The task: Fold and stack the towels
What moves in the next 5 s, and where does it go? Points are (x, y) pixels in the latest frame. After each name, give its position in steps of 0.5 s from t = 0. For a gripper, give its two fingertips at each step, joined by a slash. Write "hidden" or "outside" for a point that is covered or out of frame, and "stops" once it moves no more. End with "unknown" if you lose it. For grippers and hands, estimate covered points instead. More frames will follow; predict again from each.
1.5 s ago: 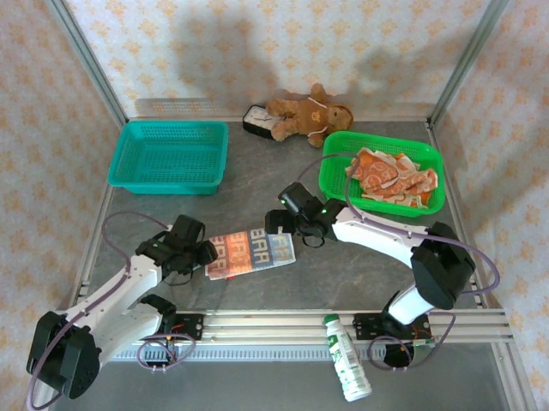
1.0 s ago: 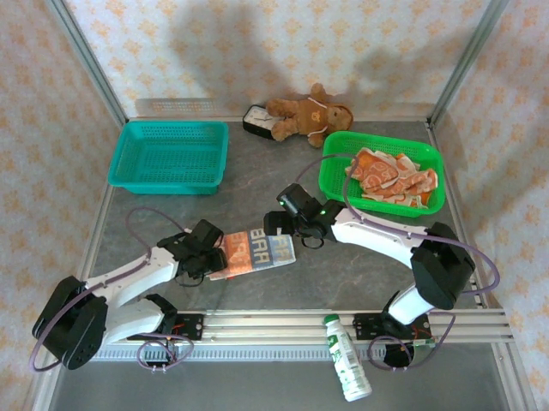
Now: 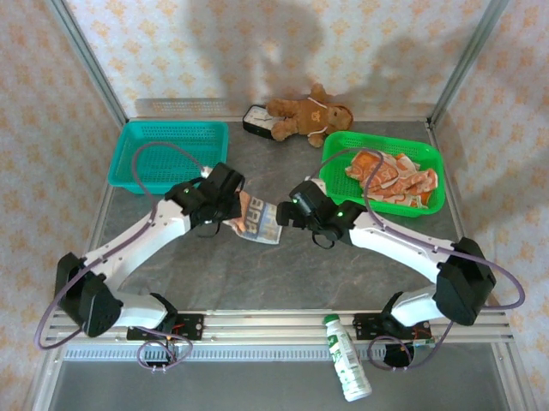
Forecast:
striped towel with letters: (248, 218) (236, 189) (224, 160) (217, 151) (206, 154) (192, 158) (182, 160) stops
robot's left gripper: (228, 208)/(228, 208) (232, 160)/(232, 160) (201, 134)/(201, 134) (183, 144)/(183, 144) (178, 158)/(178, 158) (164, 157)/(164, 157) (147, 148)/(163, 151) (144, 135)/(174, 137) (176, 151)/(209, 150) (180, 173)/(213, 166) (182, 176)/(215, 168)
robot's right gripper: (284, 212)/(315, 215) (293, 209)/(324, 213) (294, 207)/(325, 211) (290, 200)/(321, 202) (291, 197)/(322, 199) (290, 196)/(321, 198) (289, 198)/(320, 199) (292, 195)/(323, 198) (346, 162)/(375, 174) (373, 174)/(387, 181) (388, 158)/(388, 158)

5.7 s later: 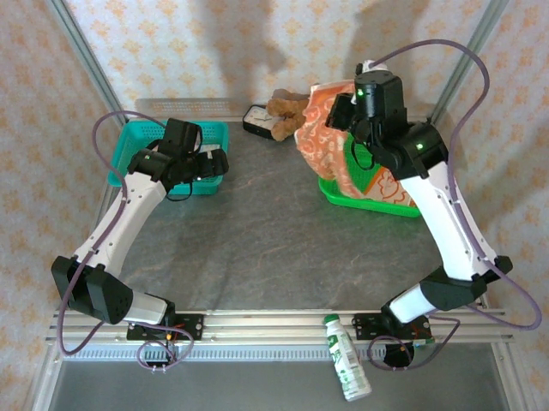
orange rabbit-print towel: (333, 134) (281, 152) (280, 188) (280, 187) (280, 186) (281, 185) (281, 185) (281, 186) (282, 186) (281, 189) (278, 192)
robot's left gripper: (188, 171)/(220, 163) (179, 166)/(213, 158) (174, 174)/(209, 167) (195, 206)/(221, 200) (237, 245)/(251, 244) (250, 238)/(258, 238) (249, 228)/(249, 228) (244, 232)/(255, 232) (255, 231)/(255, 231) (234, 212)/(234, 212) (233, 220)/(243, 222)
robot's right gripper: (341, 101)/(341, 101) (297, 114)/(297, 114) (287, 129)/(287, 129) (285, 147)/(302, 148) (290, 211)/(307, 211) (286, 236)/(301, 237) (296, 237)/(296, 237) (300, 232)/(300, 232) (300, 232)/(300, 232) (302, 232)/(302, 232) (302, 235)/(315, 235)

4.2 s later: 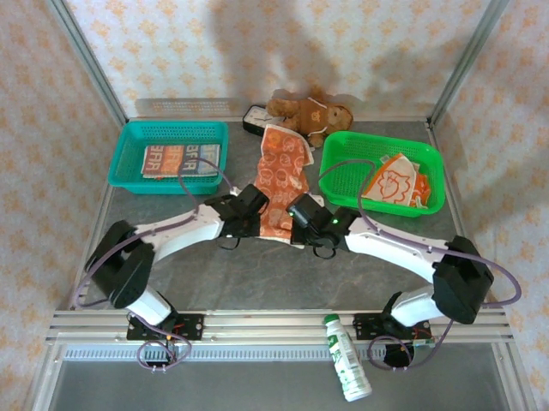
orange rabbit-print towel: (282, 187) (280, 190) (277, 194) (275, 196) (275, 196) (275, 196) (275, 196) (275, 196) (275, 196) (274, 177) (265, 156)
robot's left gripper: (247, 227)/(247, 227) (236, 218)/(236, 218) (226, 218)/(243, 222) (224, 236)/(238, 236) (229, 248)/(238, 247) (234, 250)/(235, 249) (234, 249)/(235, 249) (234, 249)/(235, 249) (235, 249)/(235, 249) (237, 199)/(237, 199) (225, 118)/(225, 118)
robot's right gripper: (301, 232)/(301, 232) (305, 235)/(306, 235) (303, 233)/(316, 234) (307, 243)/(317, 245) (306, 244)/(316, 245) (307, 243)/(316, 245) (302, 246)/(311, 247) (306, 244)/(316, 246) (309, 248)/(309, 248) (308, 208)/(308, 208) (320, 122)/(320, 122)

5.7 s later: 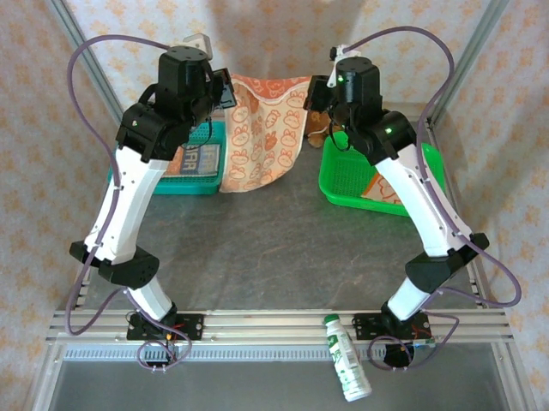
orange rabbit-print towel: (263, 132) (262, 147) (264, 165) (266, 182) (267, 192) (267, 200) (268, 206) (267, 211) stops
robot's left gripper: (222, 78)/(222, 78) (211, 102)/(211, 102) (217, 117)/(217, 117) (236, 123)/(236, 123) (234, 152)/(234, 152) (229, 186)/(229, 186) (229, 214)/(229, 214) (230, 228)/(230, 228) (229, 237)/(229, 237) (228, 217)/(228, 217) (224, 221)/(225, 221)
robot's right gripper: (315, 81)/(315, 81) (318, 96)/(318, 96) (328, 110)/(328, 110) (302, 119)/(302, 119) (304, 144)/(304, 144) (303, 178)/(303, 178) (308, 204)/(308, 204) (306, 220)/(306, 220) (304, 231)/(304, 231) (305, 213)/(305, 213) (307, 213)/(307, 213)

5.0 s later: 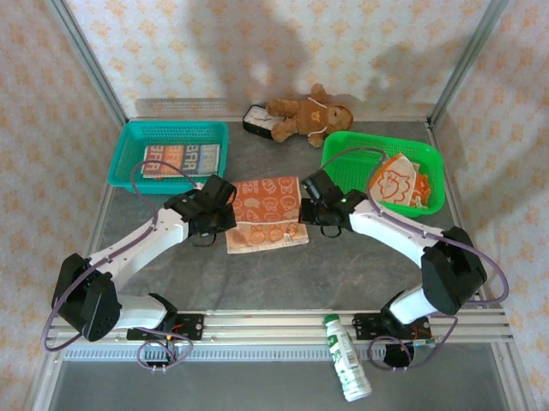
orange rabbit-print towel: (265, 214) (264, 215) (263, 218) (264, 218) (264, 219) (261, 242) (259, 249) (259, 250) (258, 251) (255, 256) (255, 258)
robot's left gripper: (224, 222)/(224, 222) (224, 230)/(224, 230) (227, 247)/(228, 247) (226, 235)/(238, 233) (243, 231)/(243, 231) (237, 259)/(238, 259) (225, 239)/(225, 239) (223, 217)/(223, 217) (219, 221)/(219, 221) (210, 230)/(210, 230) (203, 227)/(210, 225)
robot's right gripper: (307, 213)/(307, 213) (310, 216)/(310, 216) (309, 235)/(309, 235) (300, 226)/(308, 227) (290, 225)/(292, 225) (288, 252)/(290, 252) (285, 231)/(285, 231) (292, 212)/(292, 212) (292, 214)/(292, 214) (287, 220)/(287, 220) (287, 212)/(293, 213)

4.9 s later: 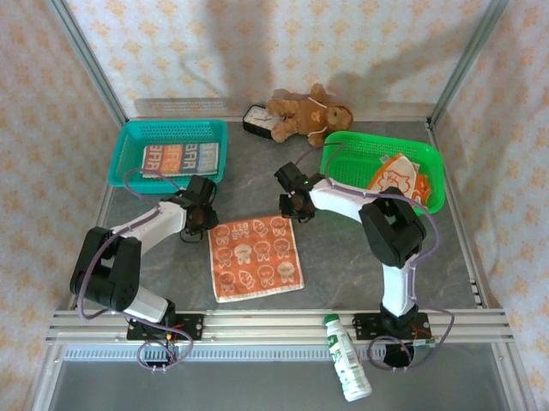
orange rabbit-print towel: (255, 258) (255, 258) (256, 256) (260, 237) (264, 235) (265, 241) (265, 241) (265, 241) (266, 243) (266, 246) (267, 247)
robot's left gripper: (202, 225)/(209, 222) (206, 229)/(211, 227) (209, 228)/(209, 228) (216, 198)/(216, 198) (216, 215)/(216, 215) (216, 245)/(231, 241) (219, 247)/(226, 245) (222, 252)/(225, 250) (223, 254)/(223, 254) (223, 252)/(224, 252) (227, 269)/(228, 268)
robot's right gripper: (288, 213)/(293, 213) (286, 215)/(292, 215) (288, 214)/(288, 214) (297, 185)/(297, 185) (304, 207)/(304, 207) (303, 232)/(316, 232) (302, 233)/(312, 234) (302, 235)/(311, 236) (307, 238)/(307, 238) (309, 238)/(309, 238) (313, 247)/(314, 247)

